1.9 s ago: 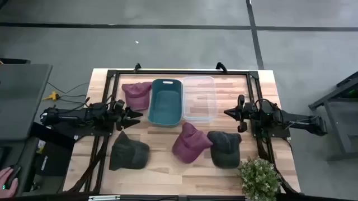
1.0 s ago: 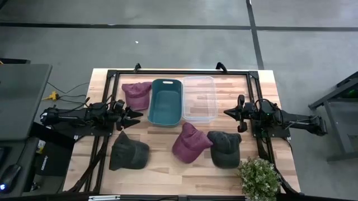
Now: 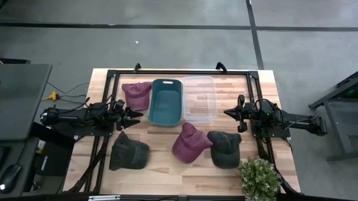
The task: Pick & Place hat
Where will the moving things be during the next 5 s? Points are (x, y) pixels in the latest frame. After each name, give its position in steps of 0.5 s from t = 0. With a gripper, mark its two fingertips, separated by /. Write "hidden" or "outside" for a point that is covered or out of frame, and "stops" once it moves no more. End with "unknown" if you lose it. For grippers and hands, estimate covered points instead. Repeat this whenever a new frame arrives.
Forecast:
robot's left gripper: (143, 116)/(141, 122) (143, 117)/(141, 121) (142, 117)/(140, 124) (143, 116)/(141, 123) (138, 103)/(141, 110) (139, 103)/(145, 111) (139, 103)/(144, 114) (134, 102)/(139, 113) (134, 106)/(139, 117) (134, 107)/(139, 117) (133, 103)/(137, 113)

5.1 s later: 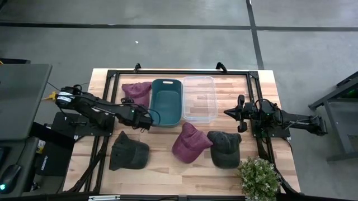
robot's left gripper: (132, 102)/(136, 113) (131, 103)/(134, 114) (131, 107)/(132, 118) (133, 108)/(135, 119) (137, 110)/(139, 121) (138, 106)/(140, 117) (138, 104)/(142, 114) (136, 101)/(141, 111) (136, 101)/(141, 106) (138, 102)/(140, 105) (138, 102)/(139, 103)

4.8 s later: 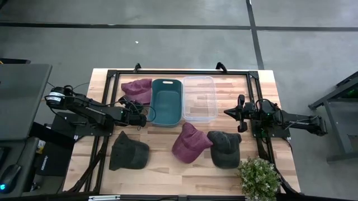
purple baseball cap: (138, 92) (138, 91) (139, 88) (140, 84) (139, 78) (136, 71) (140, 69) (144, 70) (157, 81) (161, 91) (161, 98)
robot's left gripper: (138, 102)/(139, 103) (138, 102)/(139, 102) (138, 99)/(138, 99) (133, 91)/(133, 91) (128, 85)/(128, 85) (127, 78)/(127, 78) (132, 77)/(132, 77) (135, 79)/(135, 79) (147, 93)/(147, 93) (150, 99)/(150, 99) (147, 103)/(147, 103)

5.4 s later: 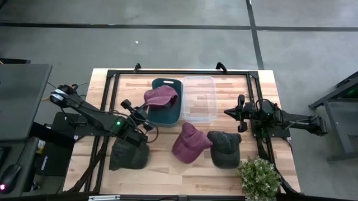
purple baseball cap: (161, 97) (163, 99) (166, 102) (168, 104) (169, 106) (169, 104) (168, 104) (169, 105) stops
robot's left gripper: (149, 103)/(149, 103) (157, 106)/(157, 106) (163, 111)/(163, 111) (165, 110)/(165, 110) (166, 109)/(166, 109) (165, 100)/(165, 100) (165, 103)/(165, 103) (163, 100)/(167, 108) (163, 103)/(167, 114) (162, 102)/(167, 113) (164, 108)/(165, 108)

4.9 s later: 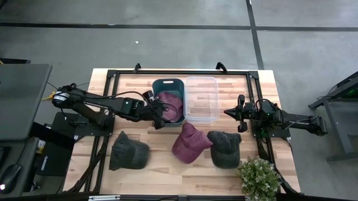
robot's left gripper: (164, 106)/(164, 107) (164, 113)/(164, 113) (166, 113)/(166, 113) (163, 116)/(163, 116) (163, 116)/(163, 116) (160, 106)/(160, 106) (156, 104)/(156, 104) (155, 132)/(155, 132) (158, 150)/(158, 150) (161, 163)/(161, 163) (170, 167)/(170, 167)

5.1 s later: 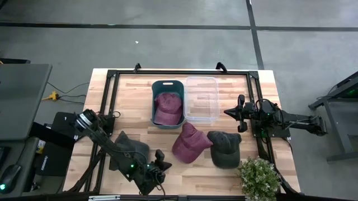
robot's left gripper: (172, 165)/(172, 165) (172, 164)/(172, 164) (172, 165)/(172, 165) (174, 157)/(173, 164) (178, 150)/(177, 158) (182, 147)/(181, 155) (183, 146)/(182, 153) (182, 147)/(182, 147) (183, 150)/(183, 150) (183, 149)/(183, 149) (180, 146)/(180, 146)

